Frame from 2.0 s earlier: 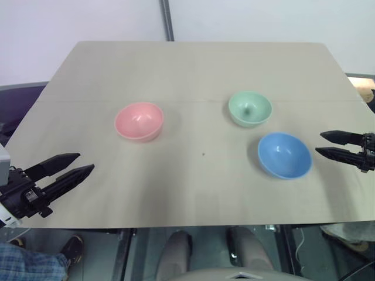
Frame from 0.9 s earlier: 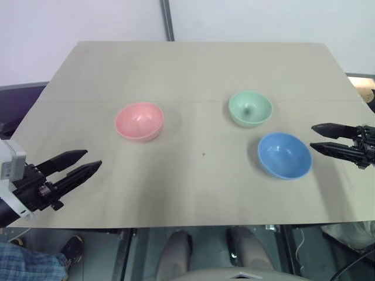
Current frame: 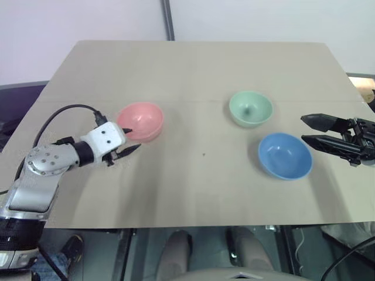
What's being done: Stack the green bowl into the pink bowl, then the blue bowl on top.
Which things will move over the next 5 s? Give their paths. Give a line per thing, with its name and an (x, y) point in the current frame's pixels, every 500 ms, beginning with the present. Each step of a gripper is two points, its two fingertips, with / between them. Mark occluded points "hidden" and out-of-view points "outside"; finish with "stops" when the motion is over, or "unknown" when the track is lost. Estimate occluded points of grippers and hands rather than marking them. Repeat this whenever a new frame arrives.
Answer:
pink bowl: (139, 122) (158, 127) (182, 135) (195, 146) (197, 150) (202, 148) (199, 148) stops
green bowl: (251, 109) (252, 109) (253, 109) (252, 109) (251, 109) (254, 109) (251, 109) (251, 109) (251, 108) (251, 107) (242, 101)
left gripper: (132, 130)/(141, 144) (152, 142)/(157, 153) (172, 153)/(175, 159) (185, 141)/(184, 155) (195, 118)/(187, 142) (104, 124)/(112, 135) (97, 129)/(107, 141) (110, 128)/(118, 142) stops
right gripper: (301, 118)/(301, 137) (302, 117)/(302, 136) (304, 115)/(304, 135) (301, 116)/(301, 134) (302, 117)/(301, 135) (300, 115)/(300, 133) (288, 104)/(281, 119) (253, 96)/(245, 112) (241, 106)/(239, 126) (249, 117)/(247, 127) (241, 118)/(238, 125)

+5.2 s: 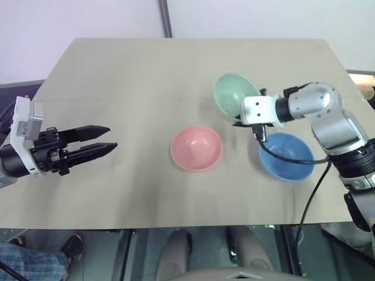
green bowl: (237, 98) (203, 119) (197, 139) (196, 146) (197, 145) (198, 145) (198, 145) (201, 144) stops
blue bowl: (287, 156) (287, 156) (288, 157) (289, 157) (290, 155) (289, 151) (276, 133) (241, 121) (207, 133) (199, 137) (201, 138)
left gripper: (110, 129)/(118, 144) (115, 129)/(122, 143) (116, 128)/(122, 143) (115, 129)/(120, 144) (115, 129)/(121, 144) (116, 129)/(122, 144) (117, 129)/(122, 144) (117, 127)/(122, 142) (120, 126)/(125, 141) (122, 127)/(126, 142) (118, 131)/(122, 146)
right gripper: (235, 117)/(233, 125) (202, 136)/(203, 147) (201, 135)/(204, 155) (223, 130)/(224, 155) (254, 145)/(252, 167) (275, 156)/(270, 171) (268, 149)/(264, 156) (236, 141)/(234, 147) (206, 146)/(205, 157) (215, 133)/(215, 152) (266, 129)/(265, 146)

